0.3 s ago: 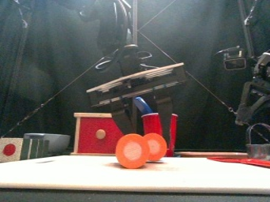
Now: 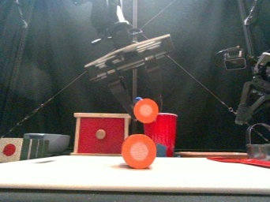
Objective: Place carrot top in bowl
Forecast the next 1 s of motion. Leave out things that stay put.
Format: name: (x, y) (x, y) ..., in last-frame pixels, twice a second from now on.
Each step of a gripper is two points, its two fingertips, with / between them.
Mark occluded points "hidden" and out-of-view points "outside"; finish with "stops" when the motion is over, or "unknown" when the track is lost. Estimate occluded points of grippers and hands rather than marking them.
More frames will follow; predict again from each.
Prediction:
carrot top with green stem: (146, 110) (97, 85) (60, 97)
round orange carrot piece: (139, 151) (130, 151) (136, 151)
robot's left gripper: (131, 116)/(160, 108) (89, 91)/(114, 83) (54, 99)/(75, 93)

